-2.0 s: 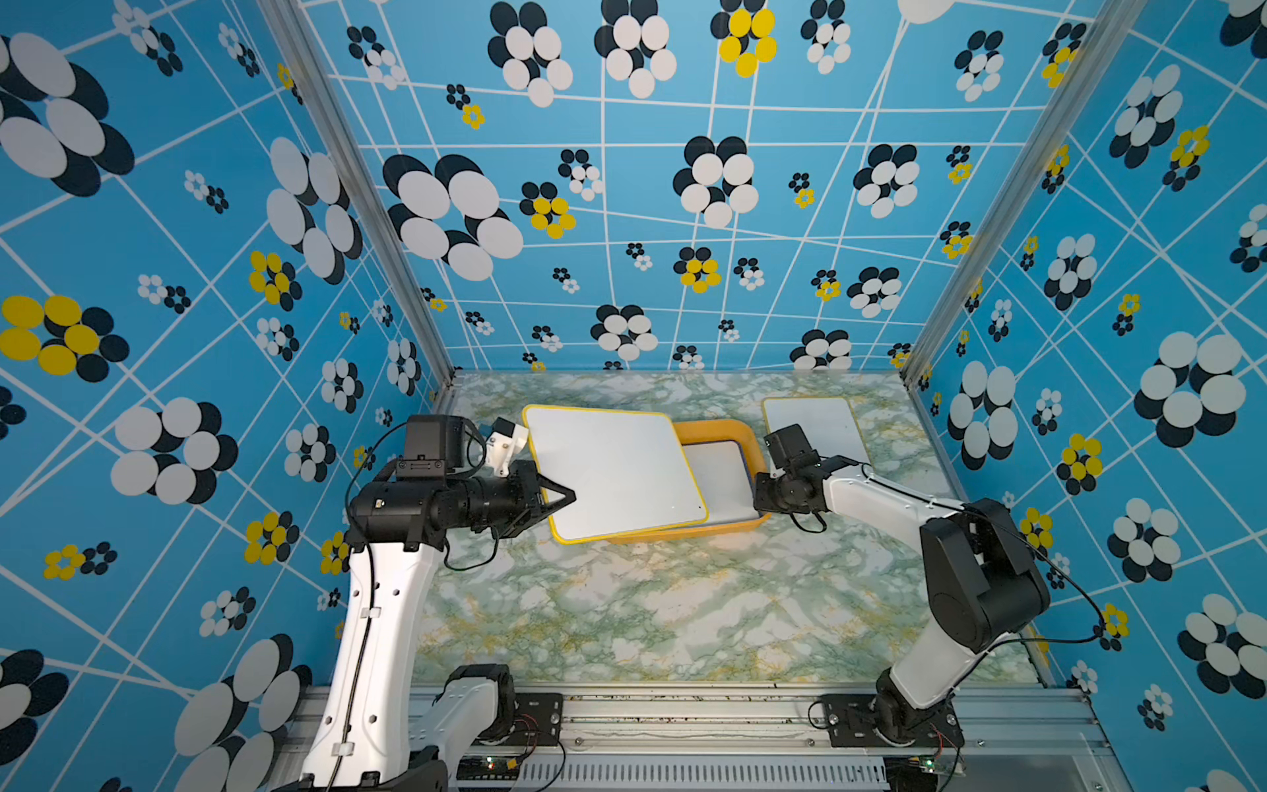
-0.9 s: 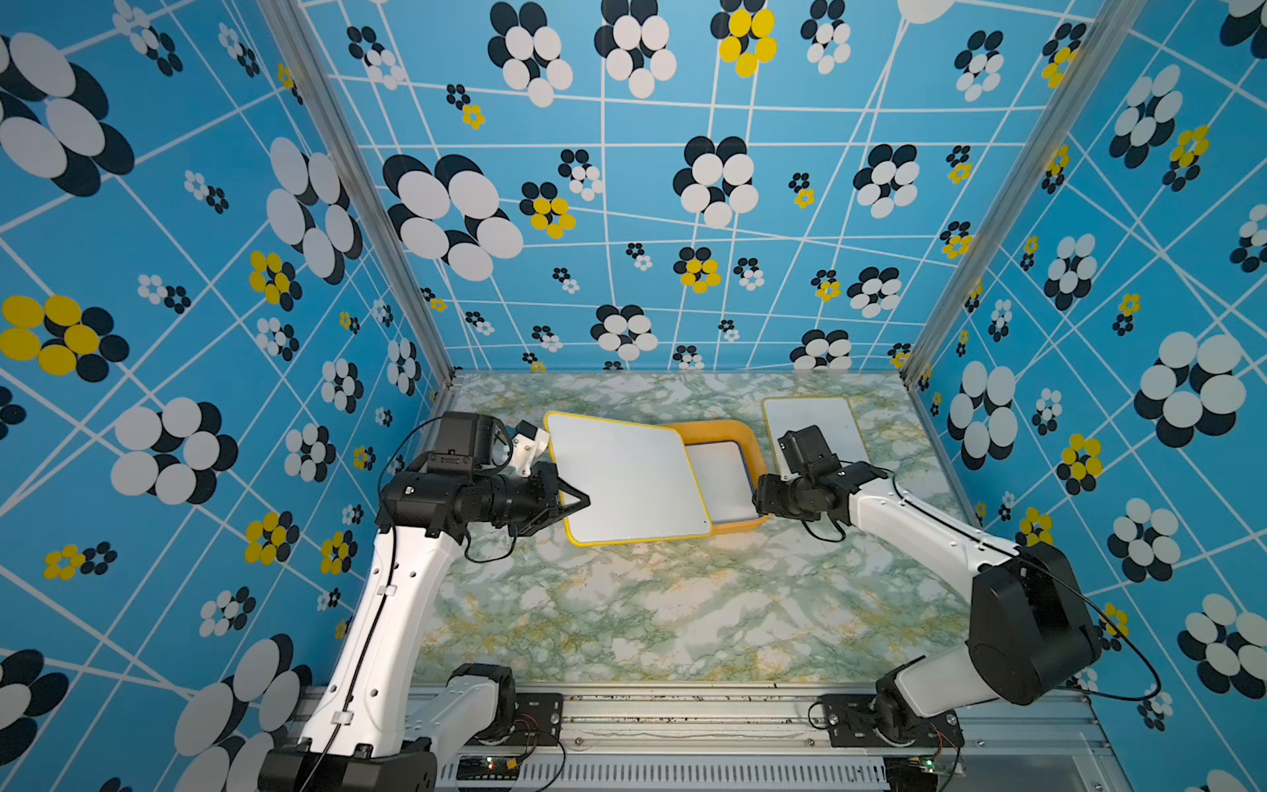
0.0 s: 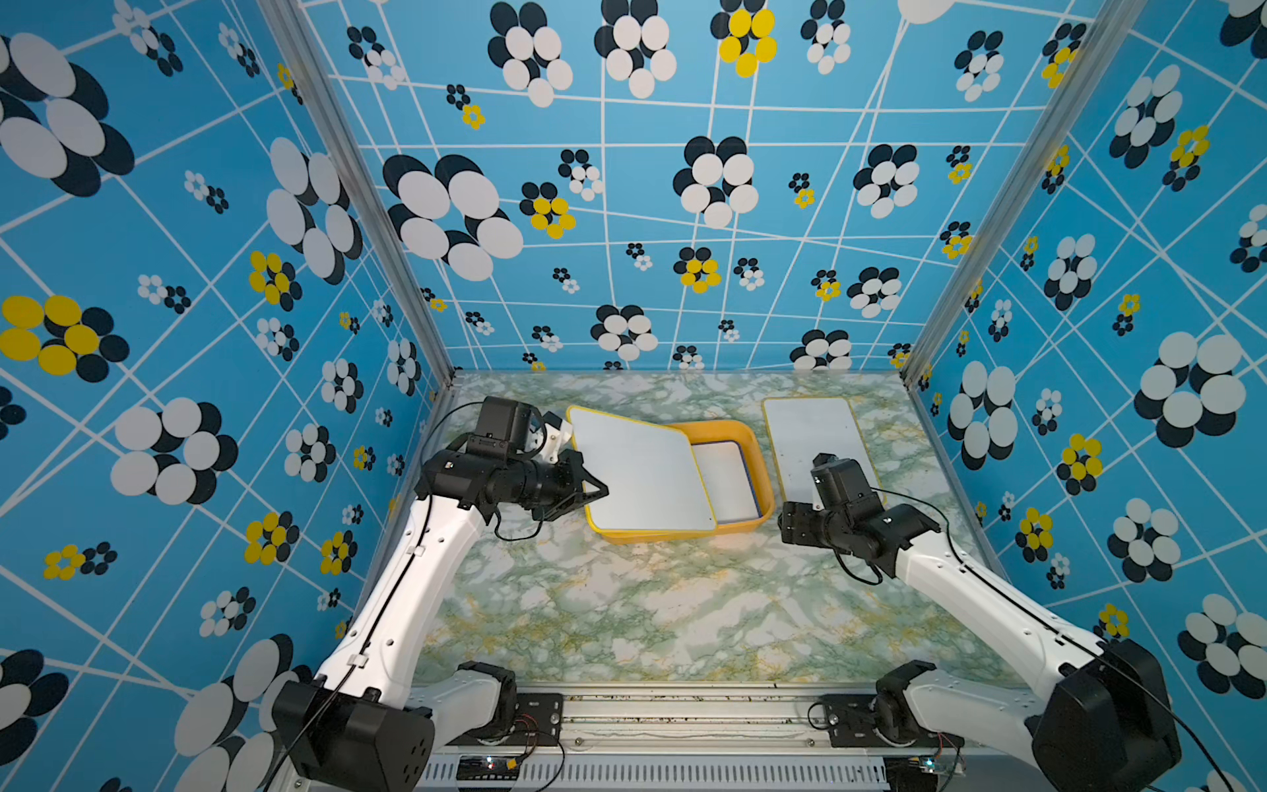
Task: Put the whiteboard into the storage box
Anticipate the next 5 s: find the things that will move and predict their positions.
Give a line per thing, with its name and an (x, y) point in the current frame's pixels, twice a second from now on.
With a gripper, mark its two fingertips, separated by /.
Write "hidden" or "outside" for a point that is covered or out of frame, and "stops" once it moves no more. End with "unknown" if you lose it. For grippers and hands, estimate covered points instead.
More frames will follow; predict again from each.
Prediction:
yellow-framed whiteboard: (645, 475) (663, 467) (675, 466) (683, 465) (690, 464) (693, 463) (689, 467) (685, 469) (681, 473) (679, 475) (651, 483)
yellow storage box: (679, 481) (679, 481) (679, 481) (679, 481) (679, 481) (679, 481) (679, 481) (679, 481) (679, 481) (679, 481) (647, 479)
robot's left gripper: (605, 491)/(607, 490) (626, 478)/(628, 476) (637, 474)/(639, 472) (645, 471)/(647, 470) (649, 469)/(651, 468) (651, 470)/(653, 469) (643, 477)/(646, 476) (635, 481)/(639, 479) (626, 493)/(634, 488) (618, 497)/(630, 491) (580, 517)/(595, 511)

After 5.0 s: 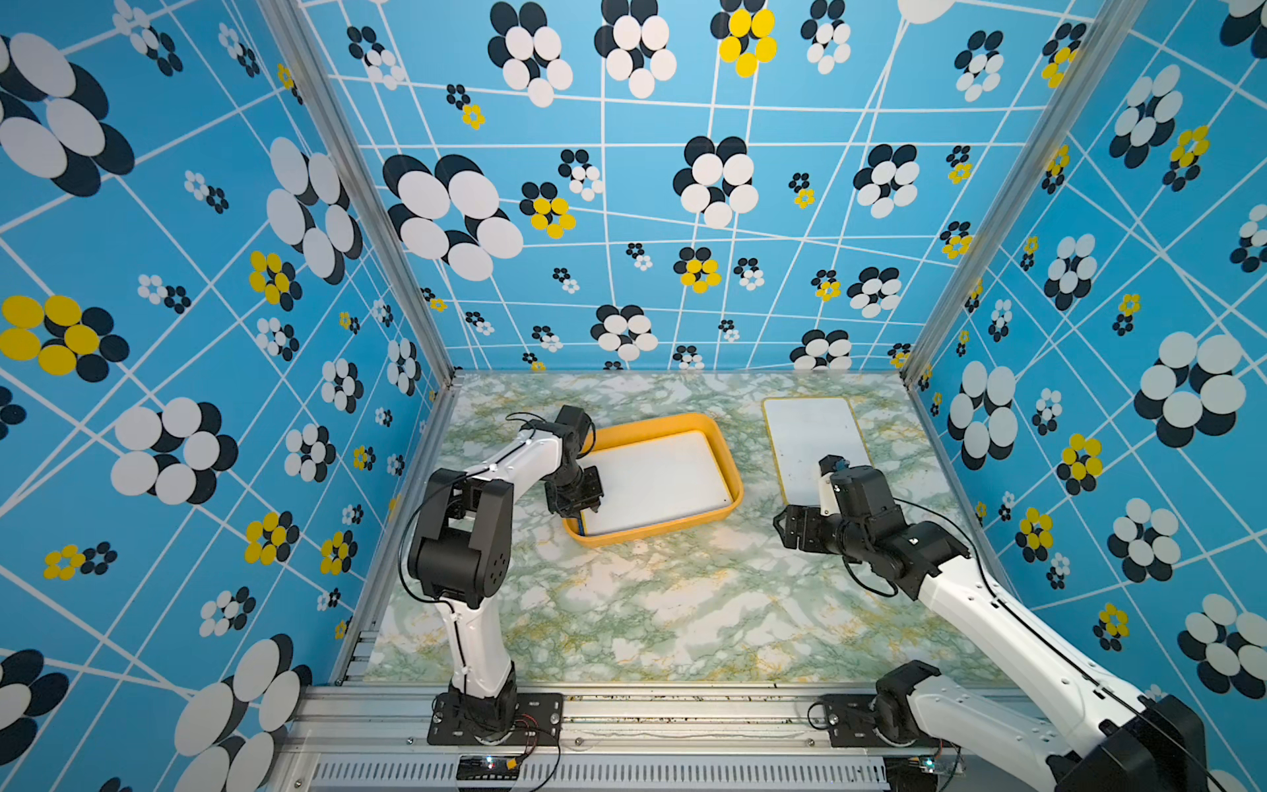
yellow-framed whiteboard: (651, 483) (651, 483) (649, 483) (649, 483) (649, 483) (648, 472) (641, 455) stops
yellow storage box: (647, 479) (647, 479) (647, 479) (647, 479) (647, 479) (647, 468) (641, 453) stops
robot's left gripper: (580, 517)/(595, 511) (578, 516)/(596, 511) (575, 501)/(596, 496) (545, 497)/(573, 493) (555, 522)/(570, 519) (565, 503)/(568, 502) (559, 490)/(569, 487) (540, 482)/(562, 476) (524, 493)/(549, 486) (518, 513)/(544, 504) (514, 517)/(541, 507)
robot's right gripper: (775, 521)/(815, 525) (776, 521)/(815, 526) (775, 522)/(814, 528) (772, 525)/(811, 532) (777, 524)/(817, 532) (781, 527)/(822, 534) (781, 521)/(823, 527) (776, 490)/(814, 495) (764, 486)/(799, 491) (762, 492)/(796, 499) (762, 504)/(795, 511)

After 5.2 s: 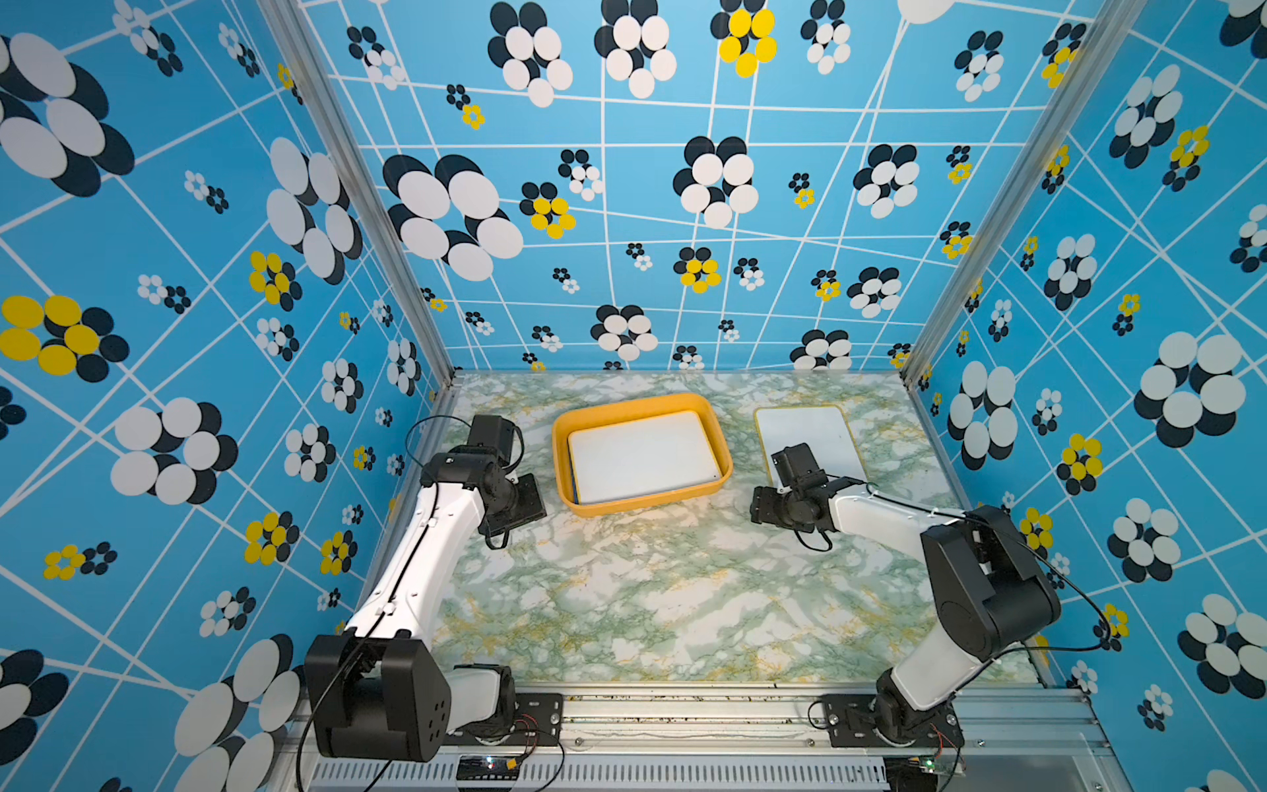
yellow-framed whiteboard: (641, 455) (641, 455) (641, 455) (641, 455) (641, 455) (641, 455) (641, 455) (651, 451) (667, 445) stops
yellow-framed whiteboard: (814, 459) (787, 485) (759, 519) (729, 550) (715, 560) (715, 560) (715, 560) (715, 560) (711, 563) (703, 570) (702, 570)
yellow storage box: (641, 453) (641, 453) (641, 453) (641, 453) (641, 453) (641, 453) (641, 453) (651, 449) (667, 443) stops
robot's left gripper: (514, 521)/(541, 511) (509, 531)/(537, 519) (508, 548)/(536, 536) (520, 567)/(547, 551) (531, 578)/(556, 561) (532, 518)/(556, 503) (555, 483)/(576, 475) (564, 484)/(578, 480) (592, 476)/(609, 474) (569, 494)/(604, 488) (597, 593)/(635, 587)
robot's right gripper: (751, 510)/(784, 517) (715, 530)/(745, 537) (662, 554)/(691, 559) (619, 552)/(647, 557) (595, 548)/(622, 553) (643, 519)/(677, 511) (770, 523)/(810, 522) (764, 537)/(801, 537) (758, 545)/(792, 550) (766, 568)/(800, 576) (763, 566)/(796, 574)

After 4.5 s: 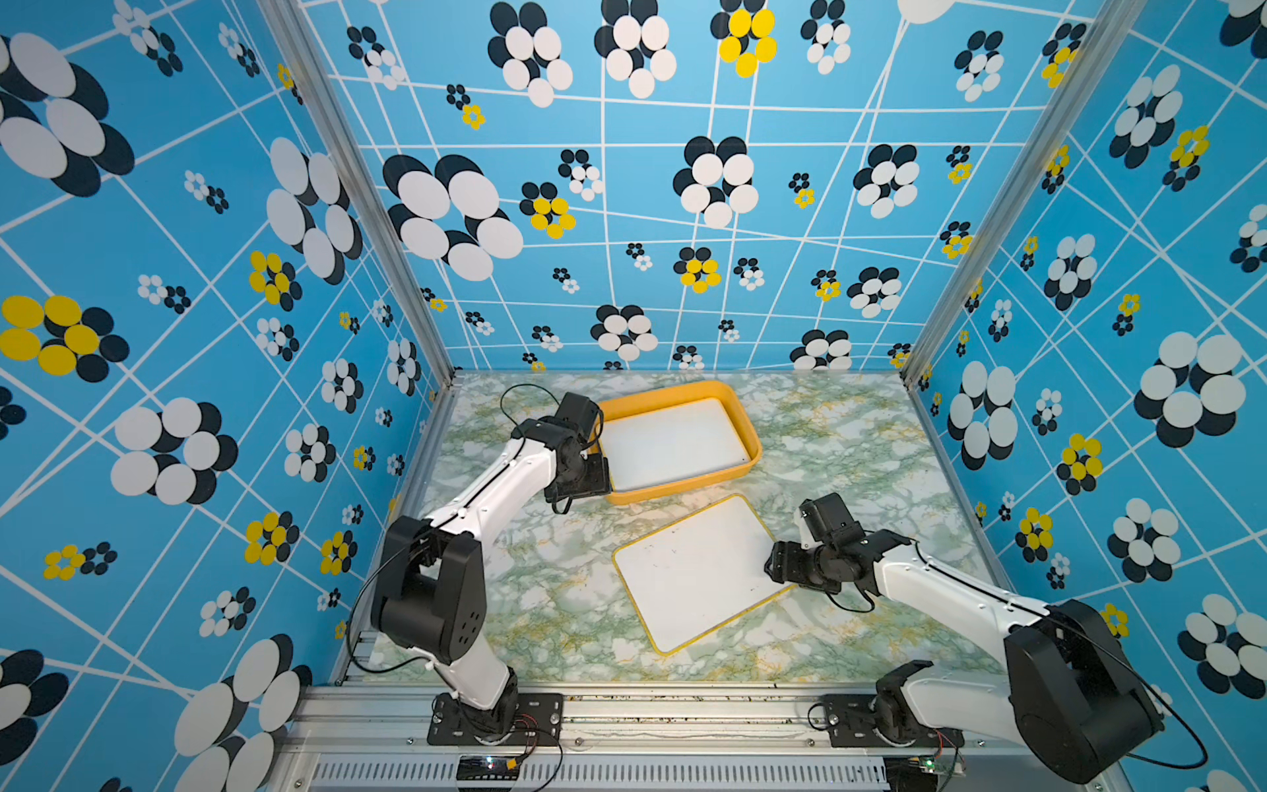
robot's left gripper: (569, 494)/(604, 488) (597, 592)/(635, 587) (612, 594)/(646, 583) (606, 579)/(637, 565) (605, 575)/(636, 561) (620, 586)/(651, 572) (622, 585)/(653, 570) (614, 574)/(645, 560) (603, 569)/(637, 558) (588, 605)/(625, 597) (616, 607)/(652, 596)
robot's right gripper: (766, 568)/(800, 576) (763, 566)/(796, 574) (761, 571)/(794, 579) (751, 585)/(784, 592) (765, 577)/(804, 583) (753, 542)/(789, 543) (746, 545)/(780, 545) (746, 573)/(779, 574) (744, 591)/(778, 595) stops

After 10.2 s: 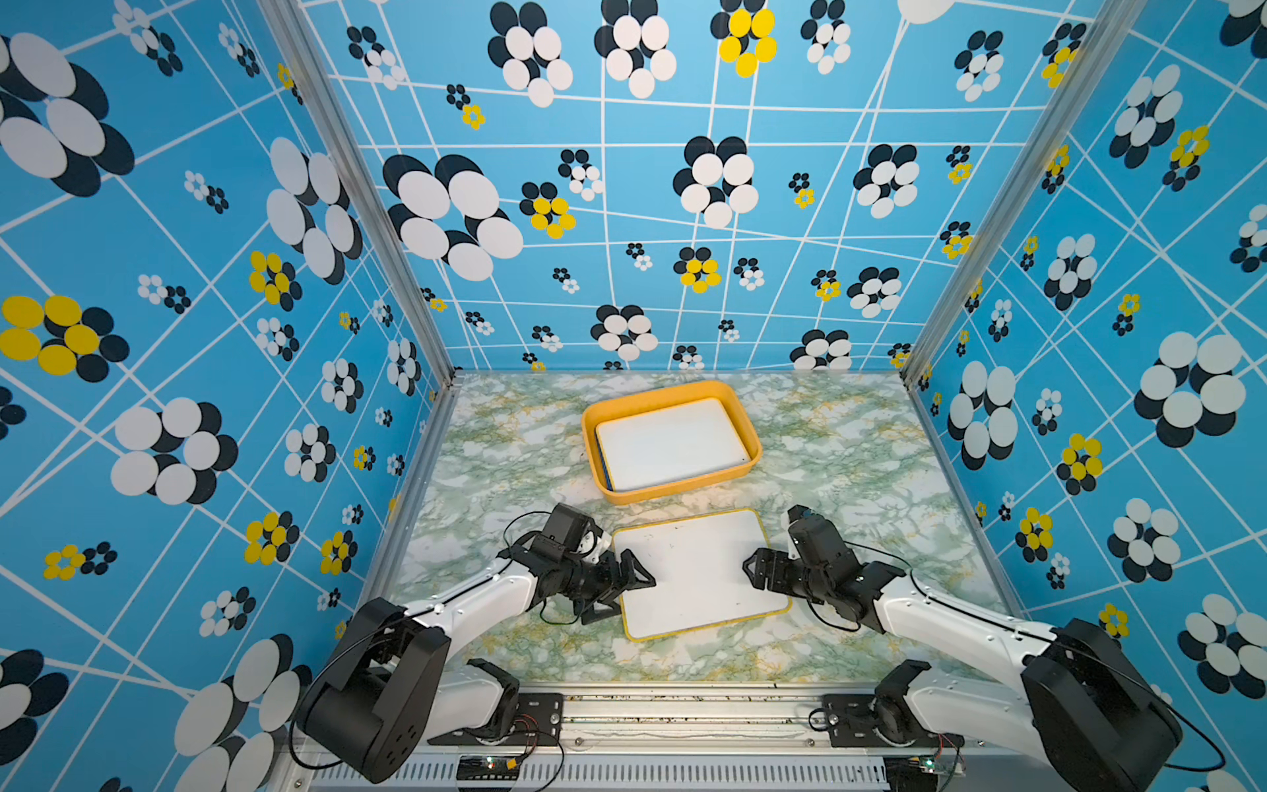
yellow-framed whiteboard: (699, 570) (700, 565) (702, 560) (700, 557) (694, 558) (688, 557) (690, 558) (688, 558) (682, 555) (659, 542) (633, 529)
robot's left gripper: (624, 608)/(656, 582) (619, 603)/(646, 586) (623, 591)/(632, 585) (635, 570)/(638, 568) (643, 567)/(647, 564) (640, 564)/(646, 558) (637, 567)/(639, 565) (636, 566)/(638, 565) (628, 568)/(630, 567) (611, 554)/(613, 554) (588, 552)/(589, 551)
robot's right gripper: (742, 567)/(779, 575) (740, 570)/(775, 579) (742, 569)/(778, 577) (746, 569)/(783, 578) (734, 583)/(768, 590) (729, 592)/(762, 598) (730, 593)/(764, 600) (739, 593)/(775, 599) (763, 541)/(804, 549) (757, 487)/(798, 496) (748, 450)/(782, 463)

